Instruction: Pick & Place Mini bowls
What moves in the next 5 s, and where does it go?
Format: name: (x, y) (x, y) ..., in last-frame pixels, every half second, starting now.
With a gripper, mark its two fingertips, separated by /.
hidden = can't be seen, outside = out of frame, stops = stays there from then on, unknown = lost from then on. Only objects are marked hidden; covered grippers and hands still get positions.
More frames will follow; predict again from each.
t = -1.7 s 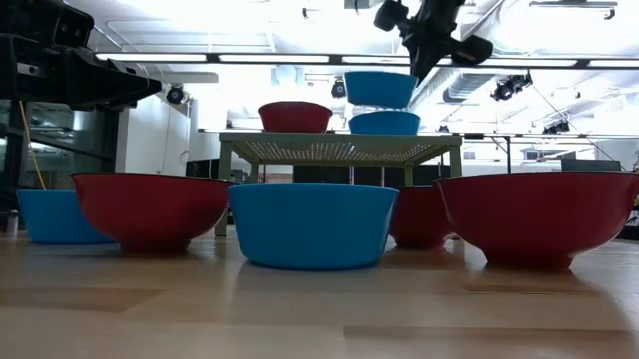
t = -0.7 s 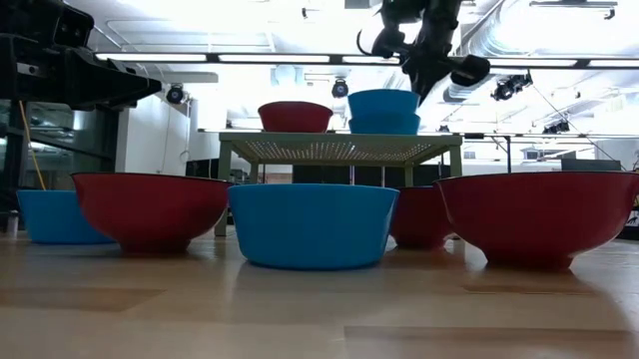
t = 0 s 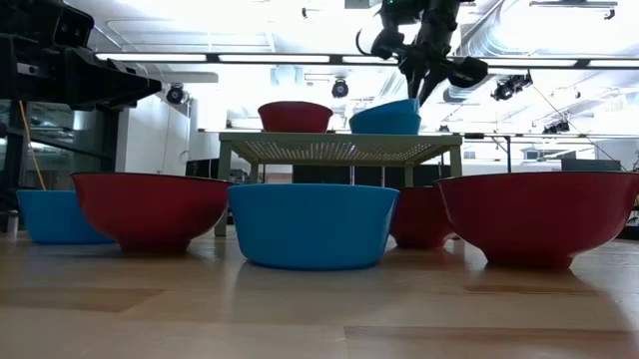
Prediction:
robot's right gripper: (412, 106)/(417, 108) (405, 99)/(418, 104) (421, 79)/(422, 80) (404, 83)/(404, 83) (402, 103)/(402, 103) (401, 106)/(401, 106) (429, 80)/(429, 80) (526, 86)/(526, 86) (593, 128)/(599, 132) (584, 179)/(608, 185) (562, 188)/(579, 191)

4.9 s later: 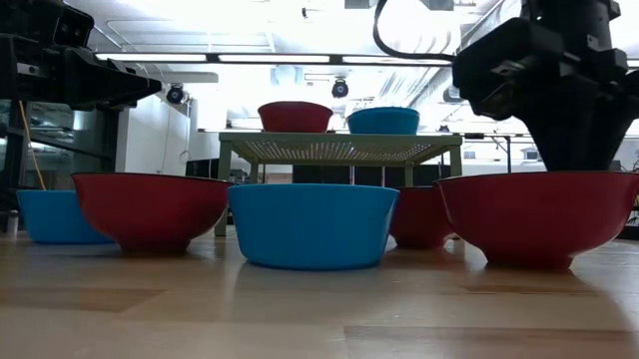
red footed bowl: (536, 217) (543, 214) (551, 211) (558, 208) (523, 118) (456, 66) (379, 56) (320, 53) (296, 74) (294, 85) (295, 100)
robot's right gripper: (565, 188)/(584, 191) (563, 208)/(577, 210) (573, 195)/(574, 195) (580, 172)/(580, 172) (542, 100)/(542, 100) (481, 67)/(481, 67) (411, 52)/(411, 52) (351, 44)/(351, 44) (330, 73)/(330, 74) (325, 83)/(325, 83) (330, 95)/(330, 95)

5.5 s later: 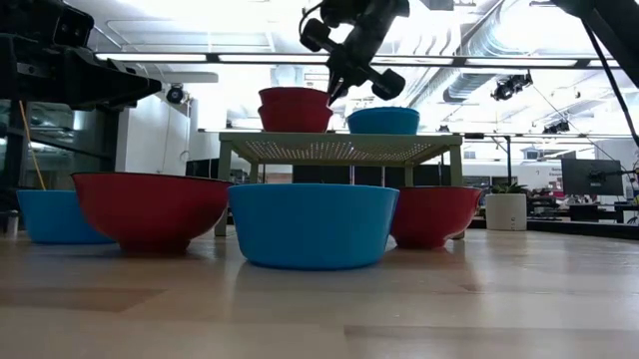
robot's right gripper: (327, 102)/(327, 102) (328, 109)/(328, 109) (325, 109)/(325, 109) (322, 106)/(327, 109) (318, 95)/(330, 104) (320, 85)/(321, 86) (319, 74)/(319, 74) (307, 80)/(307, 80) (314, 92)/(314, 92) (317, 100)/(317, 100) (319, 85)/(319, 85)

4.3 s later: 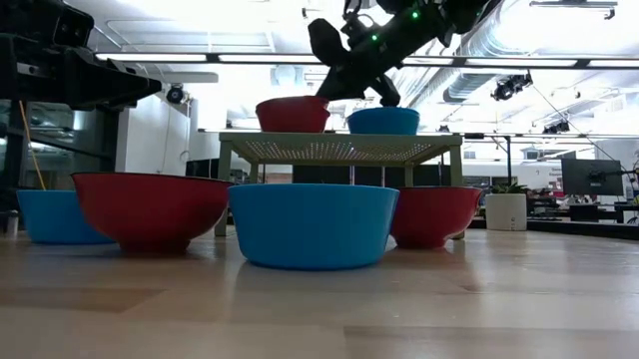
red footed bowl: (422, 215) (422, 215) (422, 215) (422, 215) (422, 215) (423, 215) (424, 215) (420, 215) (421, 212) (383, 133) (347, 55)
robot's right gripper: (316, 98)/(316, 98) (317, 100)/(317, 100) (338, 83)/(338, 83) (441, 109)/(441, 109) (472, 167)/(485, 169) (469, 197)/(491, 202) (475, 203)/(483, 205) (476, 202)/(477, 203) (458, 187)/(458, 187) (435, 121)/(435, 121) (388, 50)/(388, 50)

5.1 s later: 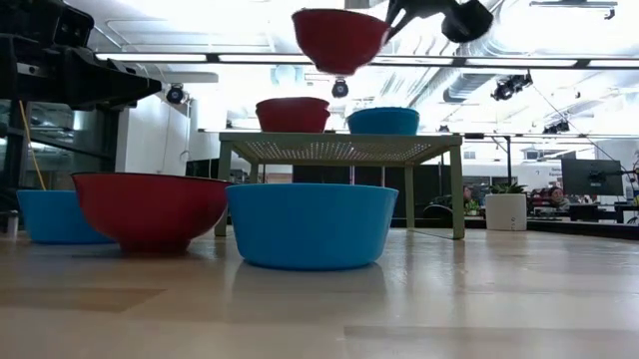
red footed bowl: (340, 41) (322, 56) (305, 71) (287, 86) (289, 93) (292, 101) stops
robot's right gripper: (381, 41)/(381, 41) (346, 29)/(346, 29) (323, 61)/(323, 61) (317, 88)/(317, 88) (326, 97)/(326, 97) (326, 99)/(328, 100) (319, 93)/(328, 100) (326, 71)/(336, 79) (356, 56)/(368, 63) (402, 26)/(415, 34) (432, 41)/(446, 49)

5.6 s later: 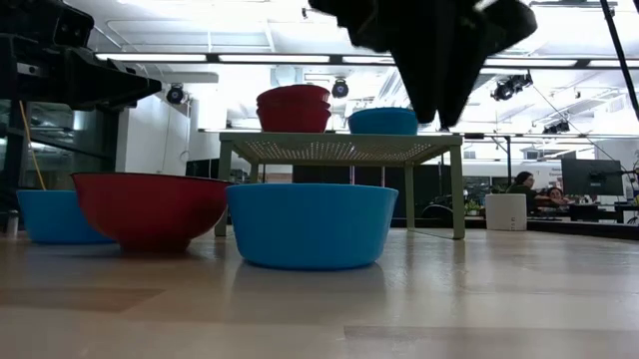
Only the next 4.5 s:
blue plastic bowl: (310, 225) (313, 226) (315, 226) (318, 226) (340, 157) (380, 67) (426, 20) (456, 4) (425, 35) (397, 69)
robot's right gripper: (429, 121)/(446, 124) (381, 179)/(403, 182) (376, 201)/(399, 204) (391, 203)/(392, 204) (405, 142)/(405, 142) (432, 69)/(432, 69) (466, 32)/(466, 32) (487, 15)/(487, 15) (460, 40)/(460, 40) (434, 67)/(435, 67)

